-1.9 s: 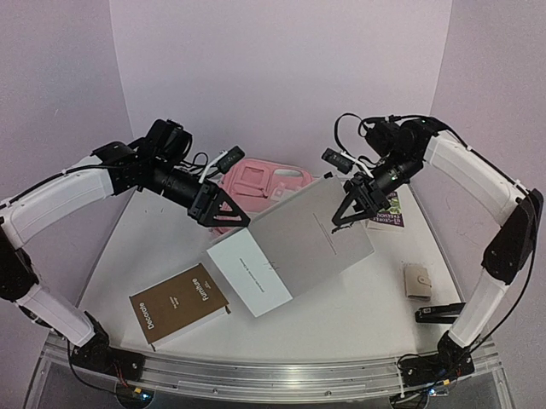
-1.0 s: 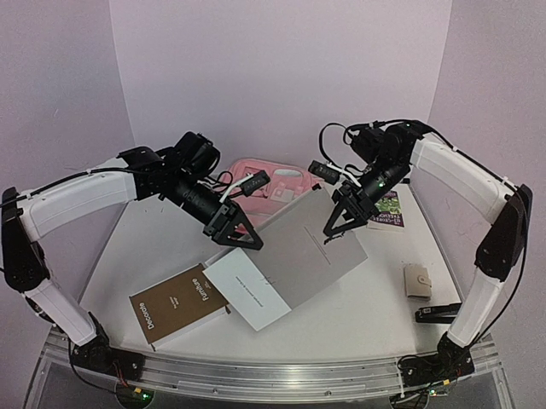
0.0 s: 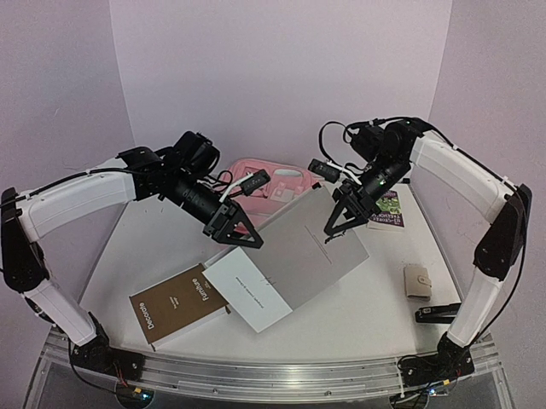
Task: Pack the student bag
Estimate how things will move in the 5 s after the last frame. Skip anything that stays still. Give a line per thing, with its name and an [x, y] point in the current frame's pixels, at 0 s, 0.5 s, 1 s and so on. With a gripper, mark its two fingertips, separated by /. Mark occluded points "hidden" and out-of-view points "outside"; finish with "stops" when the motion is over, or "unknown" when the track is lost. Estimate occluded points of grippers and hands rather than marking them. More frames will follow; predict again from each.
grey and white book: [287, 255] [291, 230] [293, 214] [293, 214] [292, 211] [292, 209] [263, 193] [191, 193] [168, 200] [157, 207] [151, 213]
left gripper: [262, 245]/[247, 257] [246, 222]/[236, 232] [238, 208]/[231, 216] [245, 211]/[238, 218] [250, 211]/[245, 217] [252, 210]/[248, 216] [231, 197]/[229, 202] [177, 194]/[175, 200] [158, 200]/[155, 206] [148, 207]/[146, 214] [142, 213]/[140, 219]
right gripper: [325, 233]/[328, 236] [335, 210]/[338, 214] [341, 194]/[344, 199] [341, 194]/[344, 199] [340, 192]/[342, 196] [338, 190]/[341, 194] [333, 179]/[337, 182] [283, 217]/[290, 219] [266, 236]/[275, 237] [258, 247]/[269, 249] [253, 255]/[265, 257]

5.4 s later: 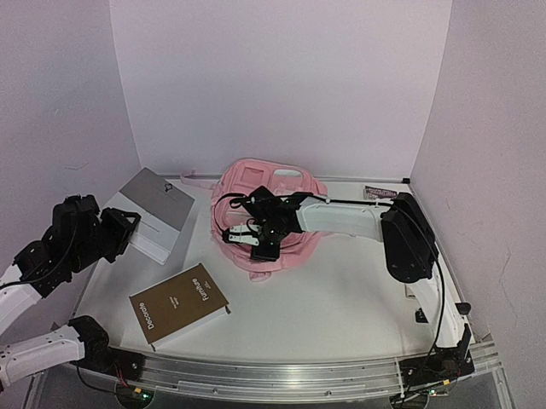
grey and white book: [148, 216] [148, 216] [150, 216] [156, 216] [186, 224] [212, 228] [230, 222] [244, 210] [255, 198] [264, 189] [267, 196]
left gripper: [141, 216]/[139, 222] [141, 216]/[139, 222] [142, 216]/[140, 222] [145, 218]/[143, 224] [168, 228]/[166, 234] [192, 230]/[191, 236] [214, 223]/[212, 229] [233, 210]/[231, 217] [243, 194]/[241, 203] [251, 179]/[247, 194] [254, 190]/[248, 209]
right gripper: [251, 257]/[264, 260] [256, 259]/[264, 261] [257, 251]/[263, 252] [259, 213]/[263, 215] [263, 174]/[267, 178] [259, 172]/[264, 175] [254, 176]/[258, 179] [250, 178]/[254, 181] [248, 178]/[252, 181] [250, 170]/[254, 174] [249, 173]/[253, 176]

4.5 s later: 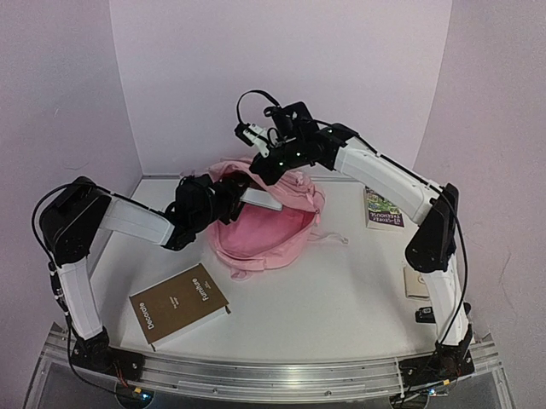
grey and white book: [264, 189] [267, 197] [269, 205] hidden hidden hidden hidden hidden hidden hidden hidden
pink backpack: [266, 213] [268, 213] [270, 213] [271, 212] [271, 212] [268, 217] [264, 224] [272, 214] [277, 208] stops
left gripper: [251, 179]/[247, 194] [255, 190]/[248, 210] [258, 202]/[248, 226] [231, 224]/[215, 249] [198, 248]/[176, 273] [174, 265]/[146, 291] [170, 263]/[143, 290] [167, 262]/[141, 290] [166, 260]/[140, 289] stops
right gripper: [250, 170]/[254, 174] [249, 173]/[253, 176] [248, 175]/[253, 179] [245, 201]/[250, 204] [242, 231]/[246, 233] [233, 257]/[237, 259] [227, 264]/[231, 267] [241, 253]/[245, 255] [234, 259]/[239, 261] [215, 283]/[221, 285] [212, 292]/[216, 296]

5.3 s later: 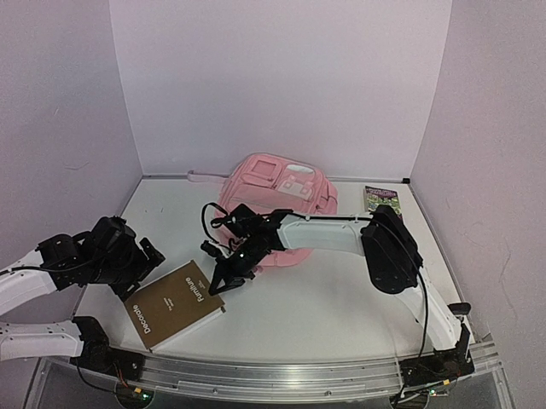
brown Decorate Furniture book: [174, 305] [189, 287] [212, 276] [218, 275] [224, 277] [228, 283] [234, 287] [246, 285] [254, 279] [265, 247] [271, 210]
left gripper: [164, 258]/[139, 287] [164, 253]/[145, 271] [176, 249]/[161, 263] [207, 249]/[195, 259] [218, 256]/[205, 265] [225, 265]/[209, 272] [231, 270]/[214, 277] [241, 268]/[224, 276] [247, 260]/[232, 269] [234, 235]/[223, 245] [220, 219]/[213, 228]
right gripper: [209, 292]/[213, 297] [226, 271]/[229, 275] [250, 262]/[254, 265] [257, 256]/[261, 260] [264, 256]/[267, 260] [271, 261]/[275, 264] [277, 264]/[282, 267] [282, 266]/[287, 269] [285, 262]/[290, 265] [295, 231]/[298, 235] [302, 197]/[306, 201]

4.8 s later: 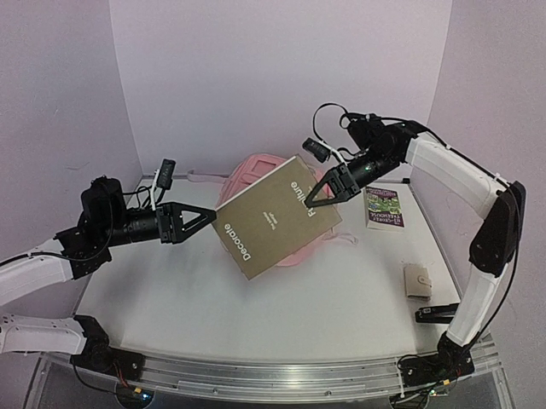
brown Decorate Furniture book: [276, 216] [266, 202] [259, 196] [255, 199] [235, 199] [176, 199] [152, 204] [150, 211] [157, 224] [189, 221] [220, 218]
left gripper: [217, 214]/[210, 224] [224, 224]/[217, 233] [228, 224]/[222, 231] [225, 215]/[222, 221] [211, 214]/[208, 220] [165, 210]/[163, 217] [147, 212]/[145, 220] [145, 219]/[143, 226] [151, 232]/[149, 239] [179, 229]/[177, 235] [208, 225]/[205, 232]
right gripper: [305, 203]/[308, 207] [299, 189]/[303, 194] [294, 184]/[298, 188] [290, 185]/[293, 189] [279, 192]/[283, 196] [251, 233]/[259, 235] [241, 245]/[252, 248] [242, 241]/[249, 245] [242, 218]/[247, 220] [243, 198]/[248, 201] [245, 179]/[249, 182]

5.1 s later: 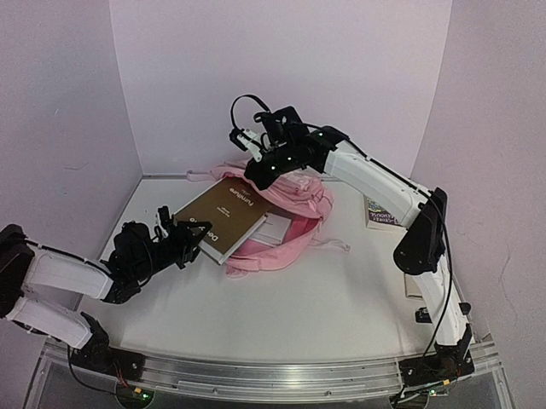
grey and white book: [270, 217] [264, 227] [264, 228] [264, 228] [264, 228] [264, 228] [265, 226] [267, 225] stops
brown Decorate Furniture book: [224, 217] [245, 213] [257, 206] [252, 217] [255, 215] [255, 218] [257, 219] [260, 213] [260, 212] [271, 201] hidden
pink backpack: [272, 215] [265, 224] [264, 224] [264, 224] [264, 224] [265, 224] [266, 223] stops
left gripper: [212, 225]/[209, 232] [240, 217]/[237, 225] [245, 201]/[238, 218] [239, 222]/[229, 245] [244, 212]/[233, 240] [242, 218]/[228, 246] [244, 227]/[229, 251] [251, 217]/[234, 243] [254, 231]/[237, 252] [273, 221]/[254, 240] [261, 248]/[242, 263]
right gripper: [245, 176]/[249, 180] [237, 184]/[240, 187] [236, 190]/[240, 193] [239, 188]/[242, 191] [239, 188]/[242, 191] [240, 187]/[244, 190] [241, 188]/[244, 191] [242, 192]/[246, 195] [241, 193]/[245, 196] [241, 193]/[245, 196] [240, 218]/[244, 221]

